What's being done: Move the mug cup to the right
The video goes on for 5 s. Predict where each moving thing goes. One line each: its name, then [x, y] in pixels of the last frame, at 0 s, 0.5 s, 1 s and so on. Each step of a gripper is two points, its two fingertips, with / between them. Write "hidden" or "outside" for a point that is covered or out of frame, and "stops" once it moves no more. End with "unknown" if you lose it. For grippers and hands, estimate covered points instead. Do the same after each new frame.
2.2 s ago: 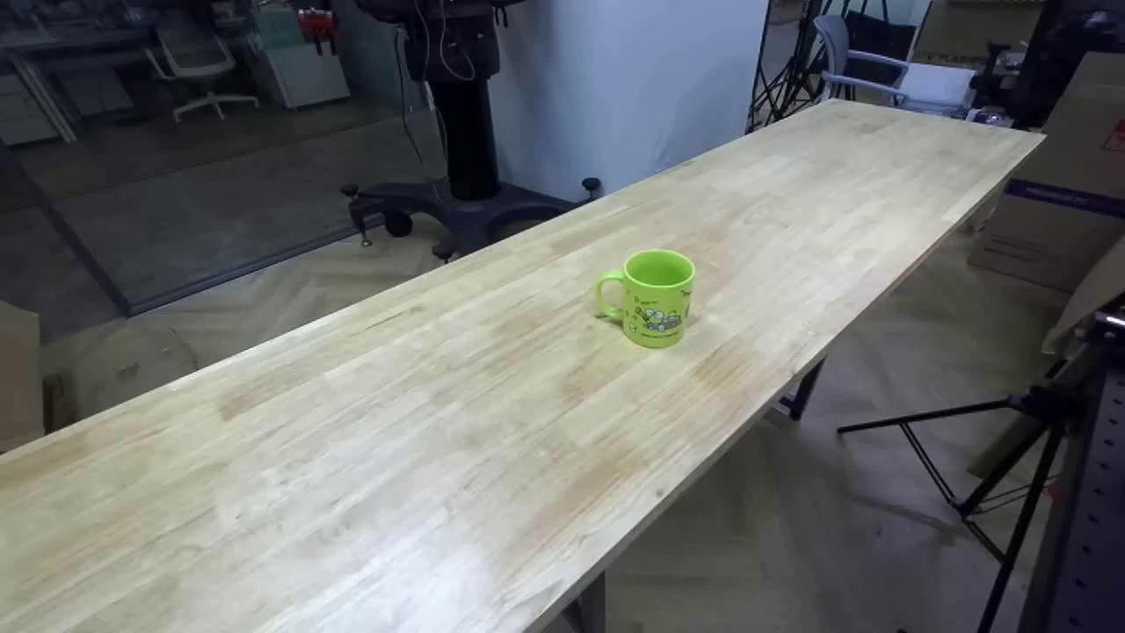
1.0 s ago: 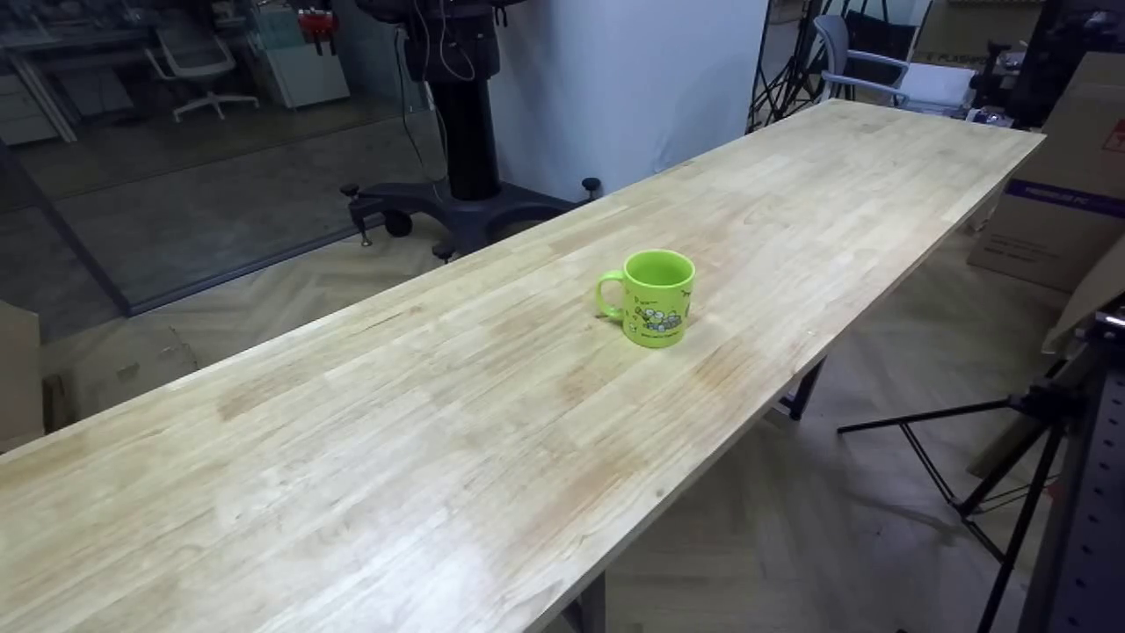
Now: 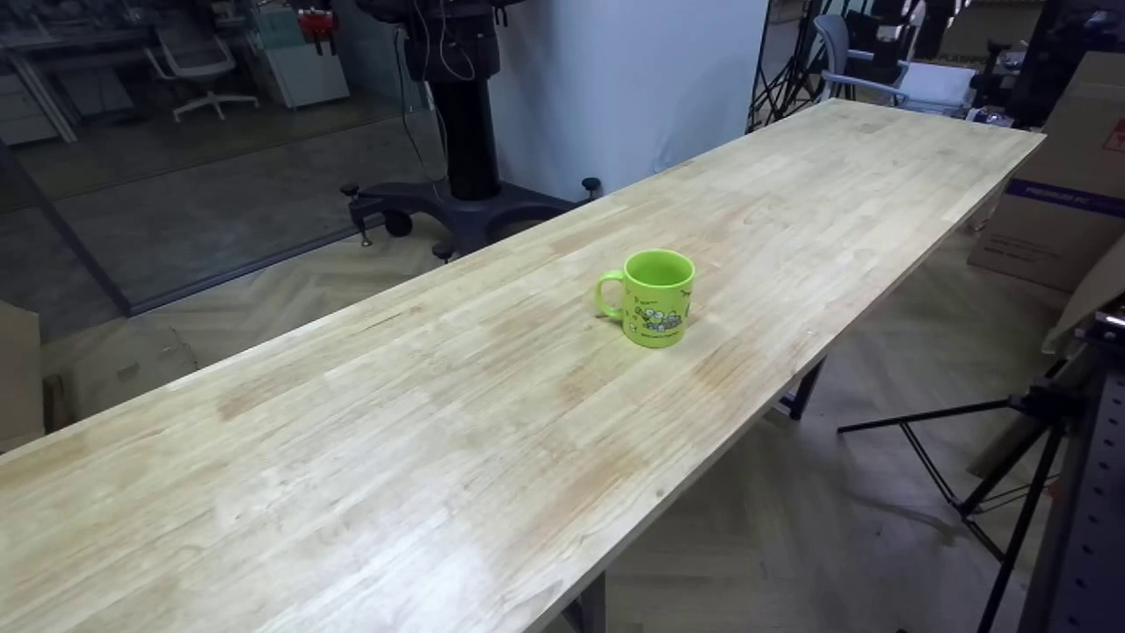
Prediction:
green mug: [652, 299] [652, 299] [652, 299] [652, 299] [652, 299] [650, 299] [642, 300] [631, 309] [619, 320] stops
gripper: [923, 55]/[885, 66] [916, 64]/[877, 77] [844, 104]/[797, 133] [763, 165]/[718, 192] [749, 189]/[710, 218] [721, 216]/[693, 250] [690, 212]/[671, 249] [654, 222]/[634, 262] [654, 226]/[625, 268] [674, 229]/[641, 269] [699, 228]/[669, 264]

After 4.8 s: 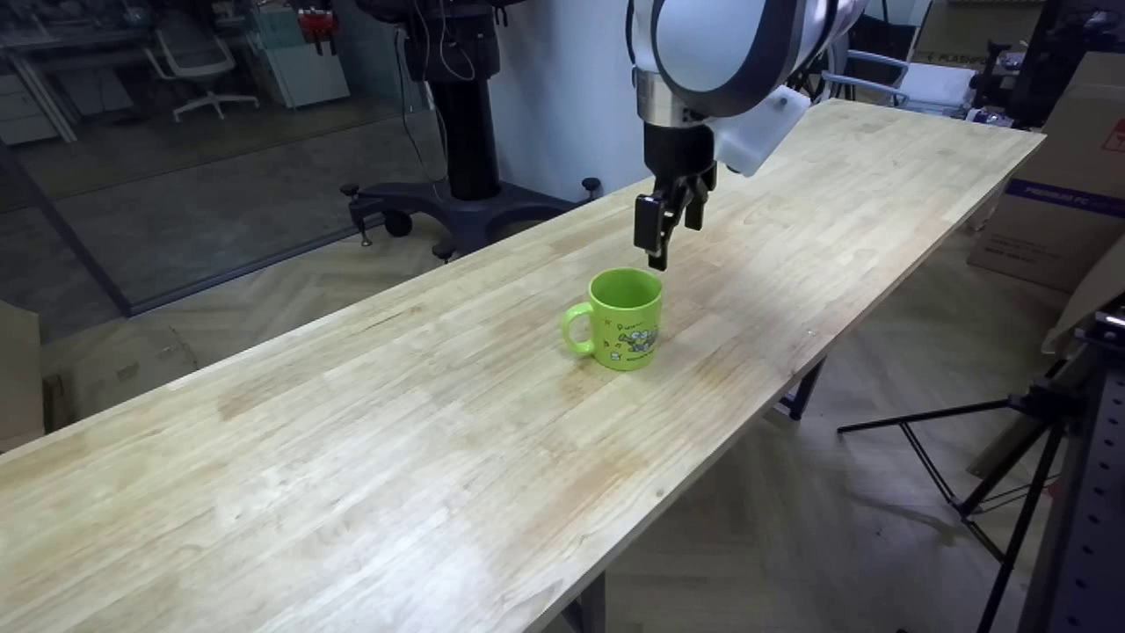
green mug: [619, 320] [619, 320] [619, 320] [619, 320] [619, 320] [616, 313] [615, 313] [615, 315] [620, 317] [618, 311] [627, 292]
gripper: [691, 228]/[659, 266] [697, 226]/[670, 263] [685, 227]/[658, 265] [675, 225]/[650, 263] [647, 229]/[623, 266] [619, 254]/[597, 293] [628, 268]/[609, 300] [626, 289]/[621, 302] [636, 295]/[635, 299] [634, 294]/[633, 298] [648, 270]/[645, 274]

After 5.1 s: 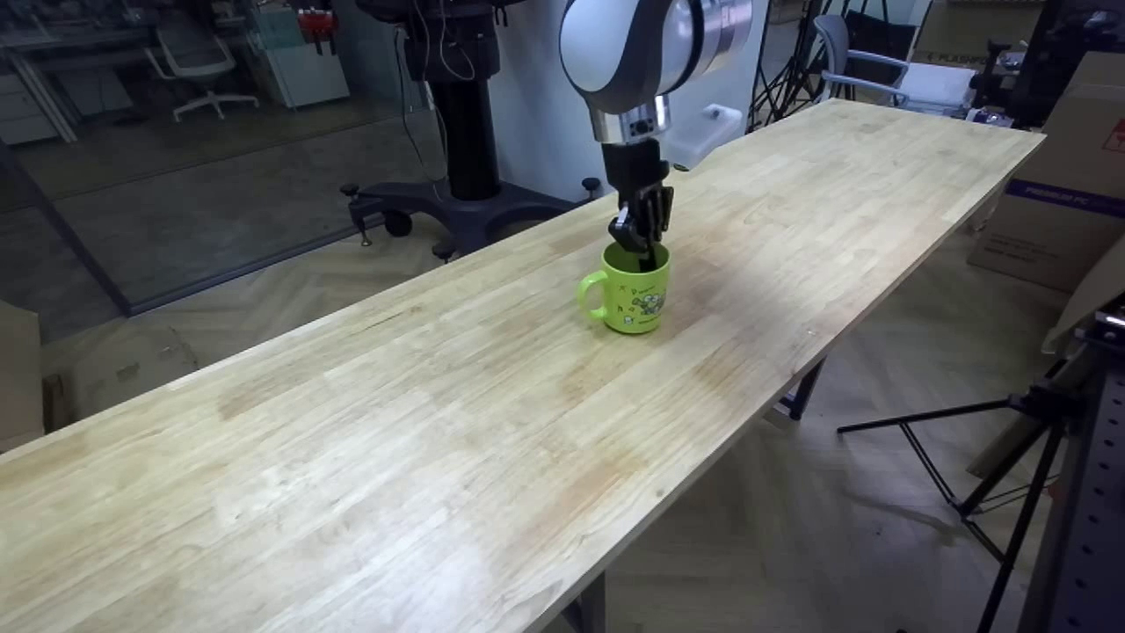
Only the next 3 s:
green mug: [629, 288] [651, 259] [642, 243] [635, 252] [631, 250] [627, 249] [619, 248]
gripper: [652, 268]/[649, 272] [678, 242]/[674, 245] [671, 229]/[667, 231] [663, 240]/[659, 242] [659, 234]/[649, 240] [655, 217]/[624, 232] [645, 202]/[596, 222]

